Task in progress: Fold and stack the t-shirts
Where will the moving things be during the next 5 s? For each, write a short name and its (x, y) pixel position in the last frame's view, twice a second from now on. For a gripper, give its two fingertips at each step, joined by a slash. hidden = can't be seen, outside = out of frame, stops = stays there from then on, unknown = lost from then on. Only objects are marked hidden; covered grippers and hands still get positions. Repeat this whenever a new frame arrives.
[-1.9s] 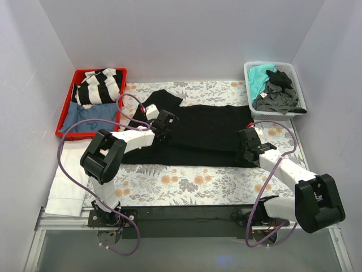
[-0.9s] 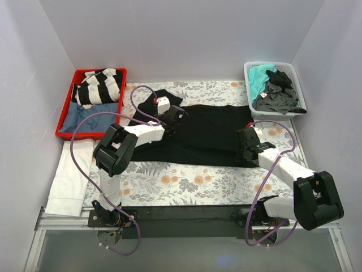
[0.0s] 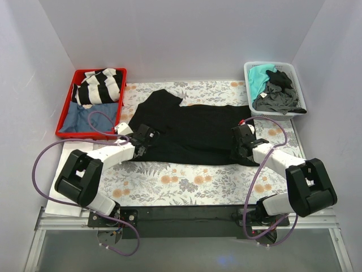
black t-shirt: (189, 133) (189, 133) (185, 139) (187, 147) stops
robot's left gripper: (132, 153)/(138, 148) (130, 159)/(134, 153) (127, 174)/(131, 168) (123, 171)/(127, 166) (131, 155)/(135, 150) (136, 148)/(140, 144) (140, 138)/(143, 134) (140, 137)/(144, 132) (141, 142)/(142, 141) (140, 137)/(140, 137) (143, 125)/(143, 125)
robot's right gripper: (231, 157)/(236, 158) (232, 156)/(235, 157) (233, 161)/(236, 162) (240, 175)/(242, 176) (237, 165)/(242, 167) (235, 153)/(242, 155) (234, 148)/(240, 149) stops

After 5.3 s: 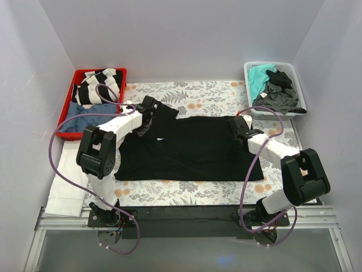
robot's left gripper: (140, 133)/(140, 133) (135, 135)/(142, 128) (130, 135)/(137, 127) (132, 146)/(138, 138) (131, 147)/(137, 139) (131, 148)/(137, 140) (132, 147)/(137, 139) (134, 146)/(140, 139) (141, 119)/(147, 113) (144, 102)/(150, 98) (146, 102)/(153, 99)
robot's right gripper: (233, 148)/(239, 149) (203, 140)/(210, 139) (174, 134)/(178, 132) (160, 140)/(163, 138) (161, 141)/(166, 138) (166, 139)/(166, 139) (171, 134)/(171, 134) (175, 138)/(179, 136) (184, 129)/(190, 127) (201, 126)/(207, 125) (202, 126)/(208, 125)

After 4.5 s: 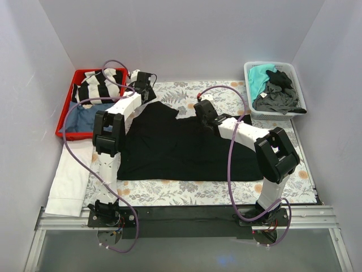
robot's left gripper: (144, 100)/(150, 97) (147, 102)/(153, 100) (148, 105)/(152, 103) (150, 109)/(154, 107) (151, 109)/(151, 109) (144, 94)/(144, 94) (140, 92)/(140, 92) (139, 95)/(139, 95) (134, 99)/(134, 99) (131, 99)/(131, 99) (128, 100)/(128, 100)
robot's right gripper: (201, 126)/(207, 125) (202, 126)/(209, 125) (204, 129)/(209, 128) (204, 132)/(209, 131) (204, 132)/(209, 131) (207, 131)/(213, 130) (232, 116)/(239, 117) (235, 114)/(242, 115) (239, 111)/(246, 112) (235, 109)/(245, 110) (235, 109)/(238, 109)

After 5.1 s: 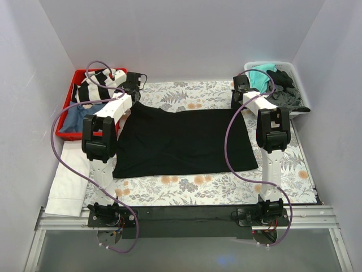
black t-shirt: (184, 141) (184, 141) (184, 139) (184, 143) (184, 149) (185, 151) (185, 151) (185, 151) (193, 150) (197, 149) (197, 149)
robot's left gripper: (128, 100)/(128, 100) (128, 101)/(128, 101) (129, 92)/(129, 92) (130, 106)/(130, 106) (126, 128)/(126, 128) (125, 148)/(128, 144) (124, 145)/(127, 140) (122, 143)/(125, 138) (131, 135)/(134, 131) (145, 128)/(148, 125) (145, 133)/(148, 130)
robot's right gripper: (236, 109)/(237, 109) (237, 109)/(237, 109) (242, 113)/(242, 113) (246, 120)/(246, 120) (248, 137)/(248, 137) (247, 144)/(254, 146) (248, 136)/(255, 139) (243, 142)/(248, 144) (256, 139)/(260, 141) (222, 128)/(227, 128) (183, 126)/(189, 124)

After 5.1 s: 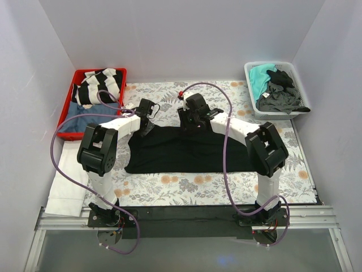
robot's left gripper: (145, 134)/(148, 131) (144, 134)/(147, 131) (143, 134)/(146, 131) (143, 134)/(146, 131) (142, 134)/(145, 130) (141, 133)/(143, 129) (140, 133)/(143, 129) (140, 133)/(143, 129) (140, 133)/(143, 129) (139, 133)/(142, 129) (139, 130)/(142, 126)
robot's right gripper: (180, 126)/(186, 124) (166, 130)/(171, 127) (168, 129)/(172, 127) (169, 129)/(171, 128) (175, 136)/(175, 136) (176, 146)/(176, 146) (182, 158)/(185, 156) (163, 136)/(167, 134) (157, 145)/(160, 143) (152, 164)/(155, 161) (171, 145)/(175, 143)

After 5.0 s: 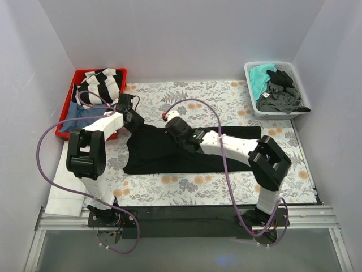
black t-shirt: (196, 149) (196, 149) (197, 147) (197, 134) (195, 124) (190, 125) (184, 133) (178, 137) stops
robot's left gripper: (139, 128)/(142, 124) (145, 136)/(151, 131) (145, 147)/(150, 142) (148, 114)/(152, 109) (162, 91)/(165, 87) (154, 69)/(158, 65) (143, 80)/(148, 76) (131, 78)/(137, 73) (137, 97)/(144, 93) (150, 155)/(156, 151) (155, 190)/(162, 188)
robot's right gripper: (174, 143)/(178, 141) (201, 130)/(205, 129) (211, 128)/(215, 128) (216, 126)/(220, 126) (213, 131)/(217, 131) (214, 163)/(218, 162) (198, 172)/(201, 171) (160, 182)/(163, 180) (173, 167)/(182, 160) (204, 168)/(216, 162) (208, 177)/(219, 173)

